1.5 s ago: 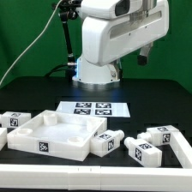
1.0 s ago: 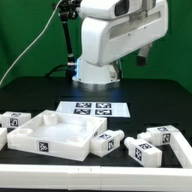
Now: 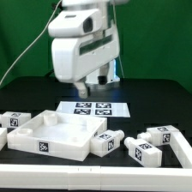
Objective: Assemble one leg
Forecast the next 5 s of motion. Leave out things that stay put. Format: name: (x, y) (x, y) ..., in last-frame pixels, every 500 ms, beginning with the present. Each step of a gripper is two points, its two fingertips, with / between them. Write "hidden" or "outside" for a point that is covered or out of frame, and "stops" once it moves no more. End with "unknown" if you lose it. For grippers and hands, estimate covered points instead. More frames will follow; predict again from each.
white square tabletop: (59, 135) (59, 135) (59, 135) (59, 134) (59, 134) (59, 135) (56, 140) (57, 145) (49, 147) (36, 146) (36, 146)
white table leg with tags: (107, 143) (107, 143) (107, 143) (107, 143) (107, 143) (107, 143) (108, 143) (112, 143) stops
gripper: (85, 96)/(99, 86) (71, 104)/(84, 92) (68, 110)/(79, 99) (66, 125)/(77, 113) (69, 123)/(75, 115) (71, 120)/(72, 118) (67, 123)/(68, 122) (66, 131)/(67, 130) (50, 131)/(50, 130) (42, 131)/(43, 130) (57, 131)/(63, 122)

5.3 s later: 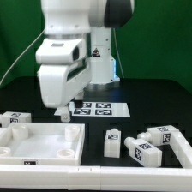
gripper: (70, 118)/(80, 107) (77, 114)/(89, 105) (68, 114)/(92, 106) (76, 113)/(107, 109) (86, 113)/(119, 113) (88, 121)/(126, 119) (89, 119)/(126, 117) (90, 123)/(125, 124) (91, 123)/(125, 124) (97, 119)/(130, 125) (95, 112)/(126, 114)

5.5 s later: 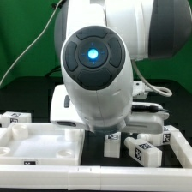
white table leg with tags: (112, 143) (112, 143) (112, 143) (108, 143) (111, 116) (111, 111) (100, 108) (86, 105) (74, 110) (70, 114) (74, 119)
white table leg with tags: (144, 152) (141, 152) (139, 153) (137, 153) stops
gripper: (94, 128)/(126, 130) (96, 136)/(128, 137) (100, 136)/(122, 137) (102, 137)/(115, 137) (105, 108)/(119, 108) (106, 110)/(121, 109) (85, 102)/(100, 101) (79, 104)/(94, 103) (67, 110)/(82, 111) (61, 115)/(76, 116) (68, 120)/(84, 121)

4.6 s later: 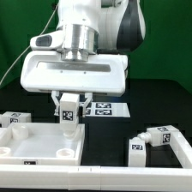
white table leg with tags: (69, 115) (74, 120) (71, 122) (67, 125) (66, 130) (67, 133) (63, 132) (64, 132) (66, 132) stops
gripper: (63, 115)/(78, 116) (67, 120)/(83, 121) (60, 124)/(76, 125) (57, 126)/(73, 127) (59, 130)/(75, 131) (59, 134)/(75, 135) (58, 135)/(77, 136) (49, 112)/(87, 114) (58, 114)/(95, 112) (52, 114)/(90, 112) (53, 121)/(90, 120)

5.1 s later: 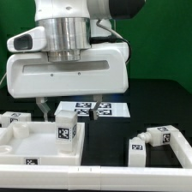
white square tabletop: (37, 145) (40, 145) (43, 145) (56, 144) (61, 144) (64, 144) (64, 144) (64, 144) (64, 144) (64, 145) (72, 148)
white table leg with tags: (66, 132) (70, 133) (71, 133) (77, 134) (82, 135) (84, 135) (84, 135) (85, 135) (87, 135) (88, 135) (100, 136)
gripper: (53, 121)/(89, 120) (62, 121)/(78, 120) (64, 121)/(80, 121) (77, 122)/(87, 123) (78, 121)/(98, 124) (71, 122)/(104, 123) (67, 123)/(105, 121) (69, 124)/(104, 120) (79, 123)/(95, 121) (79, 123)/(96, 122) (87, 123)/(103, 123)

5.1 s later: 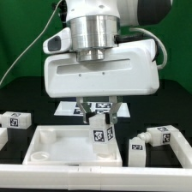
white square tabletop: (73, 149) (86, 147) (93, 145) (93, 145) (93, 145) (93, 145) (94, 146) (99, 148) (106, 147) (113, 147) (117, 146)
white table leg with tags: (102, 136) (117, 137) (125, 137) (125, 137) (125, 137) (126, 137) (127, 137) (132, 138) (139, 138) (146, 138) (151, 138)
white table leg with tags: (137, 153) (144, 154) (148, 154) (148, 154) (148, 154) (148, 154) (149, 154) (153, 154) (161, 155) (169, 155) (173, 155)
white table leg with tags: (160, 136) (161, 136) (161, 136) (161, 136) (161, 136) (161, 136) (161, 136) (162, 135) (163, 135) (164, 134) (165, 134)
gripper: (91, 123)/(106, 123) (116, 123)/(125, 125) (114, 123)/(135, 127) (108, 124)/(142, 125) (105, 127)/(144, 126) (112, 127)/(142, 124) (119, 126)/(135, 125) (124, 126)/(141, 126) (139, 124)/(153, 125) (140, 123)/(163, 125) (135, 124)/(174, 125)

